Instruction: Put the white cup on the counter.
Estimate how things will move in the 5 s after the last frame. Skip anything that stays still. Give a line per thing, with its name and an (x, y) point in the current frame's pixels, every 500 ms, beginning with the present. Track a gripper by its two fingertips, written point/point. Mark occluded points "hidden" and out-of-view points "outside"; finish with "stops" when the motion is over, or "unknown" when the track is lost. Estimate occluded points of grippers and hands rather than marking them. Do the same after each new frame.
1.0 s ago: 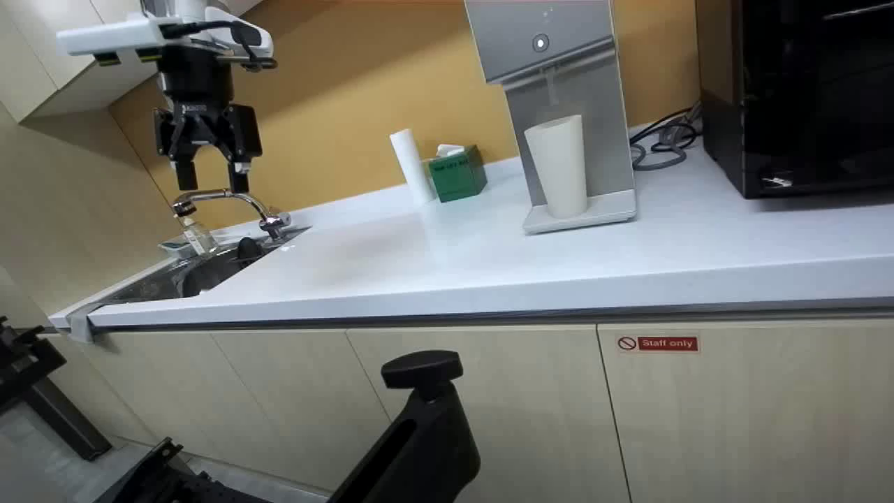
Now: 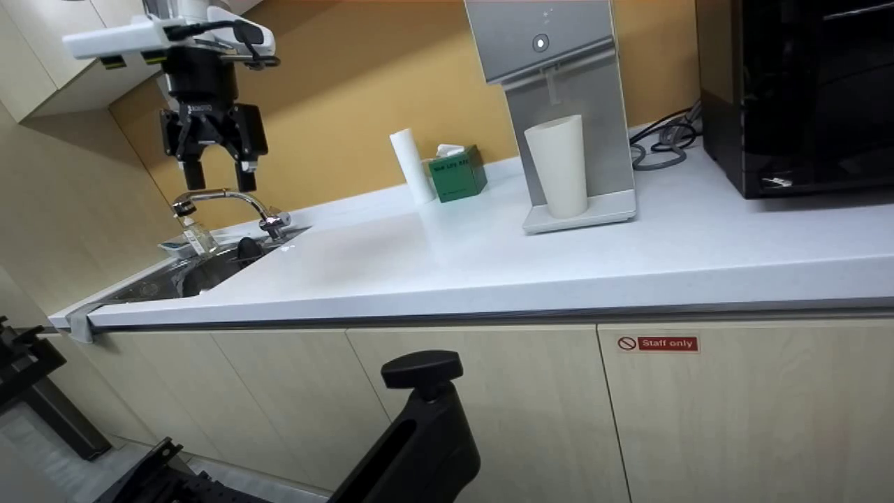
black two-finger gripper: (197, 189)/(247, 190) (288, 175)/(331, 168) (380, 163)/(418, 145) (396, 163)/(432, 145) (436, 155)/(462, 145) (454, 160)/(475, 156) (473, 164)/(487, 166) (490, 169)/(501, 176) (500, 174)/(520, 181) (507, 174)/(532, 178) (514, 172)/(542, 174)

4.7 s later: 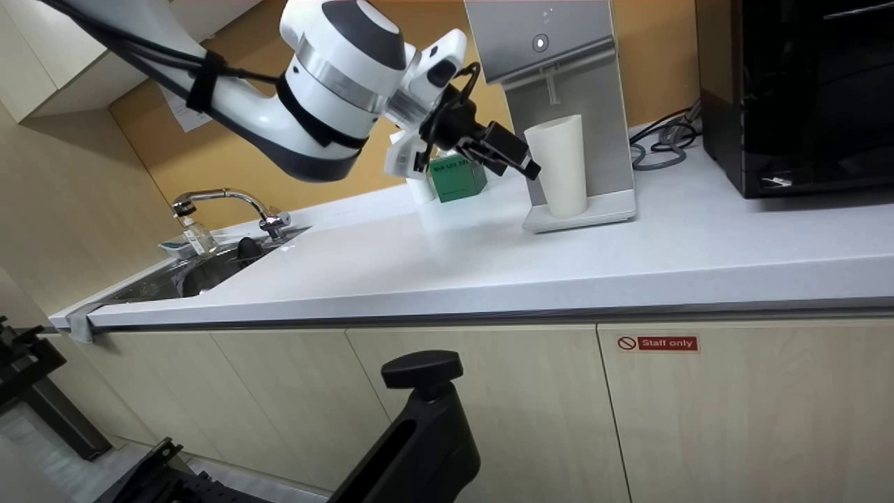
white cup: (559, 165) (559, 165) (560, 164) (566, 162) (570, 161) (542, 170) (480, 194) (444, 205) (428, 206) stops
black two-finger gripper: (508, 172)/(535, 175) (518, 172)/(547, 173) (532, 166)/(563, 164) (548, 159)/(580, 154) (553, 159)/(584, 154) (526, 167)/(556, 162) (460, 185)/(492, 179) (424, 195)/(455, 189) (409, 199)/(439, 193) stops

